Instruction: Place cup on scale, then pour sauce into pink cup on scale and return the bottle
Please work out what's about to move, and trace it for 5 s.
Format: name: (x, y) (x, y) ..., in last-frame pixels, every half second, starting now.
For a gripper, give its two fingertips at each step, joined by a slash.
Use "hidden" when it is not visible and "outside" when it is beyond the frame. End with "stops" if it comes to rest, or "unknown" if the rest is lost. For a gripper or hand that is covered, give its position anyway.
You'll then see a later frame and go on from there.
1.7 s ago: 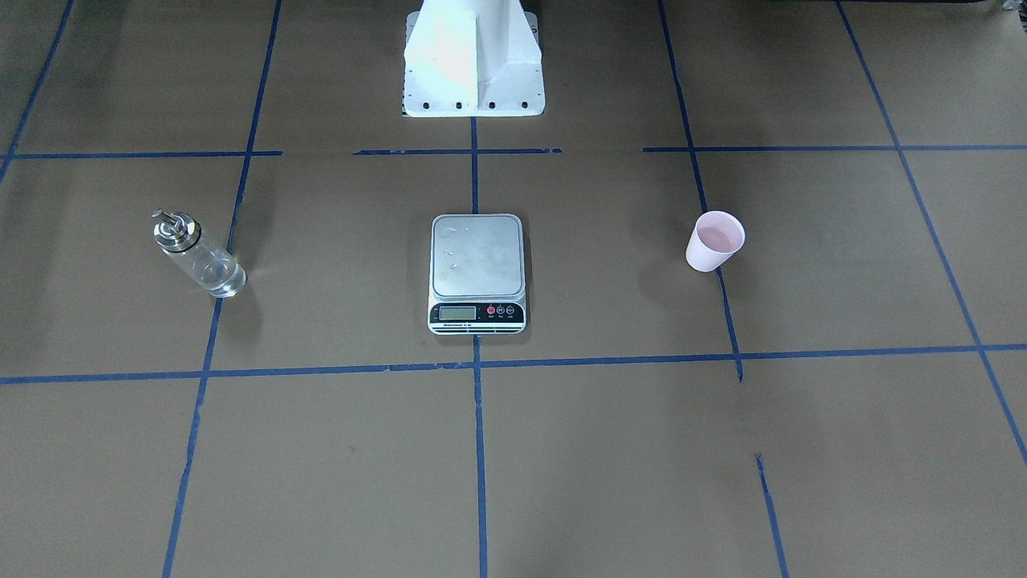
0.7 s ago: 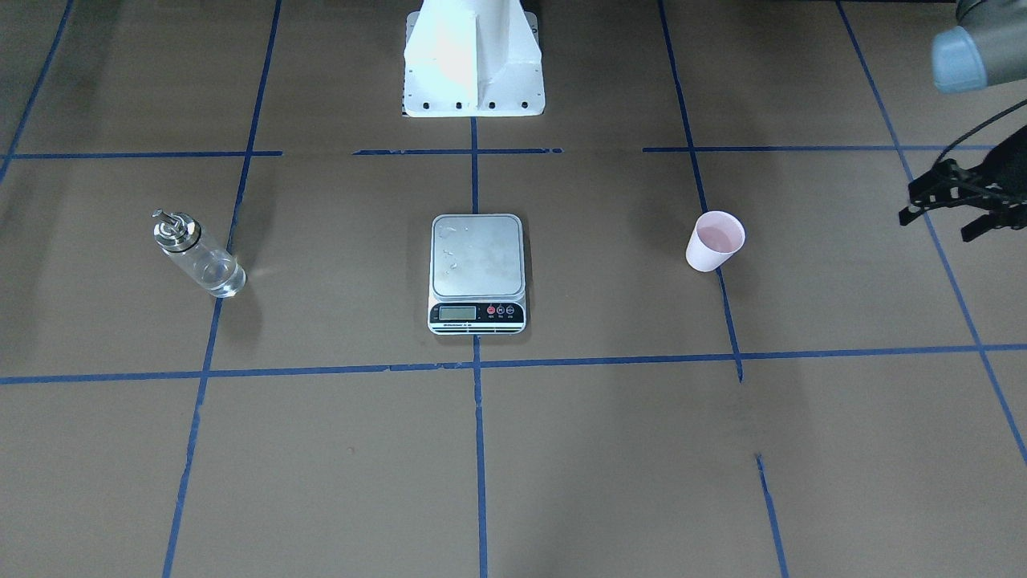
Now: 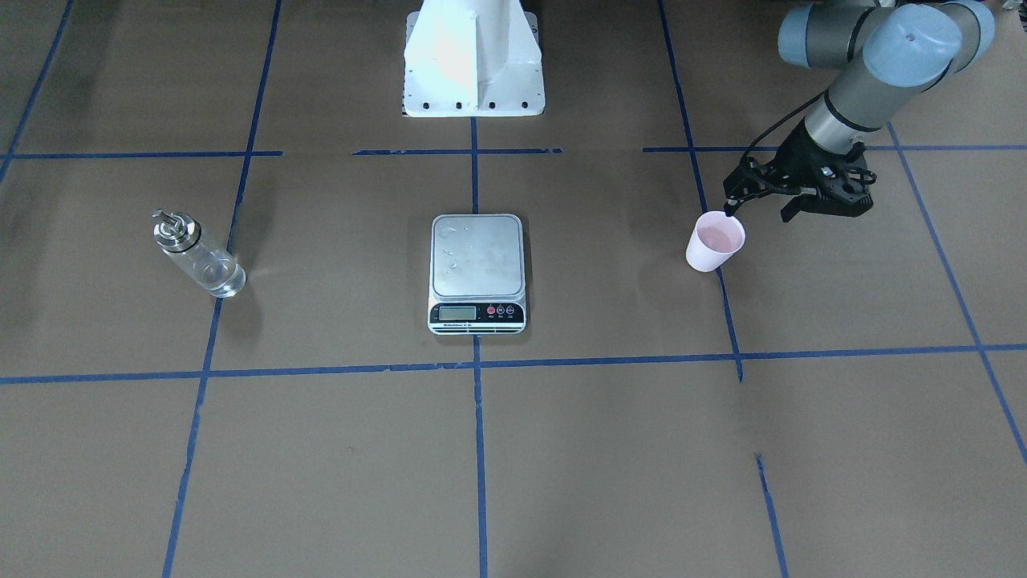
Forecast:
pink cup: (714, 241) (711, 239) (707, 236) (680, 234) (575, 230) (499, 229) (489, 234) (480, 239) stops
robot's left gripper: (780, 218)/(728, 213) (769, 232)/(719, 228) (743, 238)/(716, 236) (713, 232)/(711, 232) (590, 211)/(588, 211) (513, 226)/(511, 226) (498, 237)/(494, 237) (524, 219)/(486, 218) (633, 229)/(585, 230) (697, 250)/(647, 252) (718, 263)/(665, 266)
robot's right gripper: outside outside outside outside outside outside outside outside (47, 254)/outside (191, 221)/(147, 251) (235, 208)/(184, 233)

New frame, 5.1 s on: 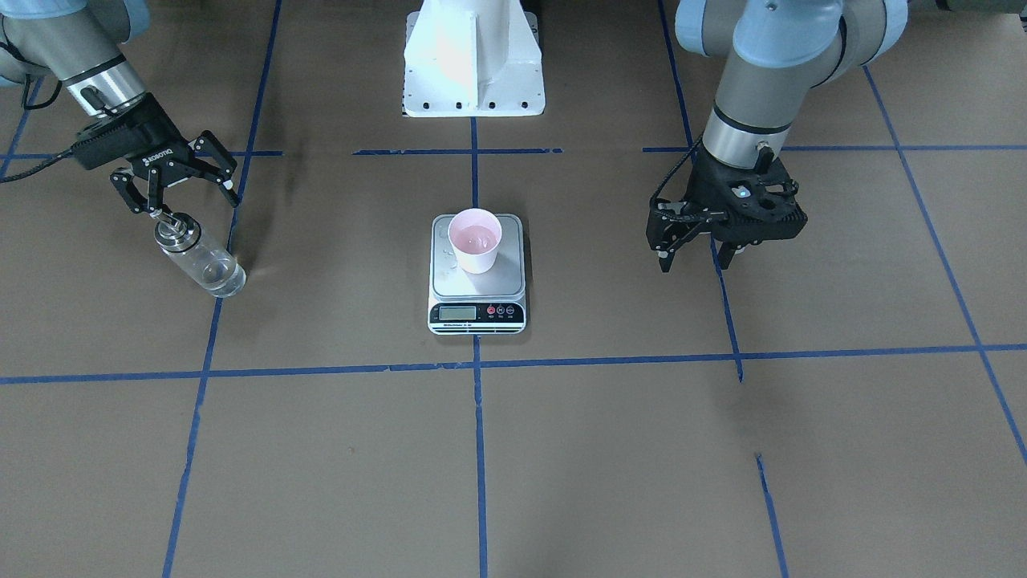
clear glass bottle with metal spout: (201, 255) (201, 255) (201, 255) (201, 255) (200, 256) (198, 257) (201, 257) (219, 252) (251, 245) (314, 238) (351, 230)
robot's left gripper: (719, 265)/(666, 267) (737, 276)/(682, 278) (778, 284)/(720, 281) (783, 282)/(722, 279) (783, 282)/(722, 279) (785, 282)/(723, 280) (787, 281)/(724, 278) (786, 272)/(722, 267) (785, 263)/(719, 257) stops
robot's right gripper: (236, 206)/(183, 229) (228, 212)/(168, 225) (240, 227)/(180, 237) (242, 238)/(182, 247) (246, 261)/(186, 269) (245, 274)/(185, 280) (223, 279)/(179, 284) (208, 264)/(159, 268) (279, 278)/(230, 276) (330, 267)/(285, 262) (358, 257)/(323, 253)

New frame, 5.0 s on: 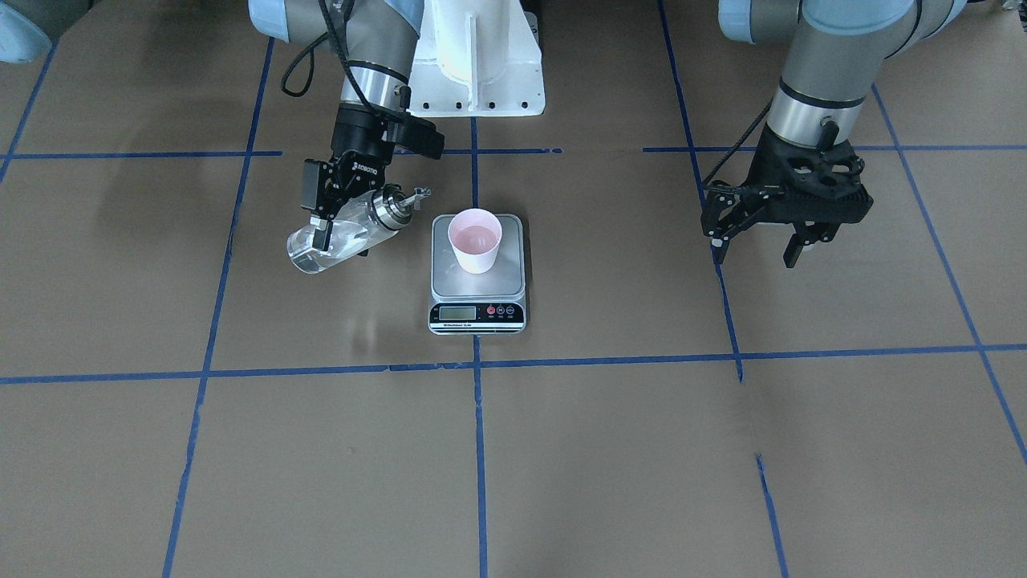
robot's right gripper: (357, 256)/(322, 253) (353, 256)/(329, 249) (343, 256)/(327, 247) (337, 256)/(329, 247) (336, 255)/(336, 246) (336, 254)/(340, 246) (332, 254)/(342, 246) (327, 254)/(342, 246) (326, 254)/(343, 247) (326, 254)/(342, 246) (325, 257)/(327, 246)

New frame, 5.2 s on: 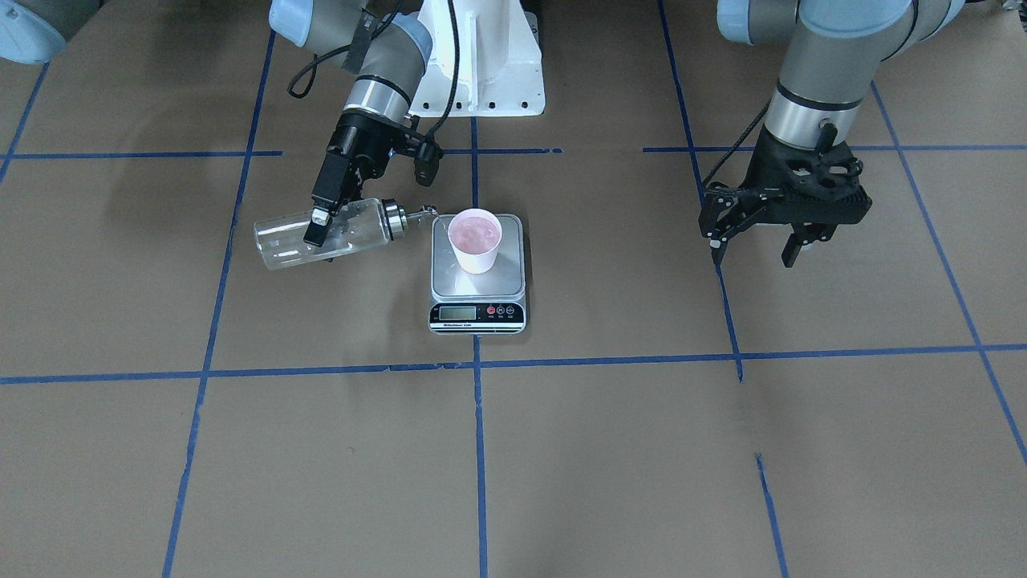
clear glass bottle with metal spout: (334, 233) (350, 229) (326, 236) (292, 241) (255, 245) (218, 249) (205, 252) stops
robot's left gripper: (783, 263)/(718, 260) (784, 262)/(719, 259) (784, 261)/(719, 258) (784, 262)/(719, 259) (783, 261)/(718, 258) (783, 261)/(718, 258) (783, 260)/(718, 258) (783, 260)/(718, 258) (790, 259)/(724, 257) (828, 256)/(760, 249) (926, 287)/(858, 269)
robot's right gripper: (323, 261)/(314, 249) (366, 258)/(330, 248) (355, 263)/(309, 259) (278, 273)/(234, 270) (237, 276)/(195, 272) (234, 278)/(192, 273) (235, 276)/(187, 271) (244, 267)/(186, 261) (233, 229)/(176, 225) (200, 209)/(139, 206) (102, 232)/(37, 237)

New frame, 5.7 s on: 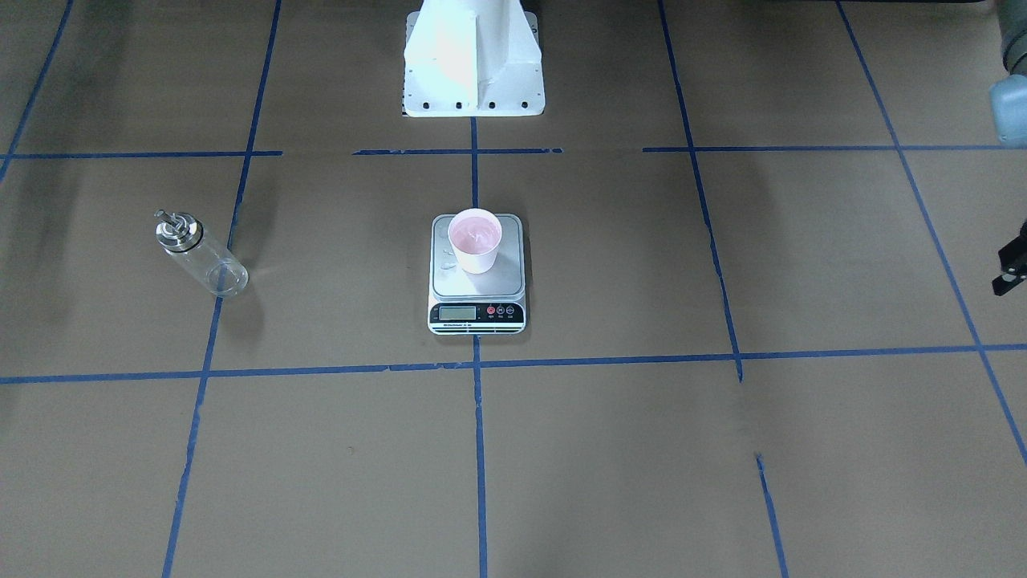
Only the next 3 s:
robot's left gripper: outside/(999, 288) outside outside outside outside stops

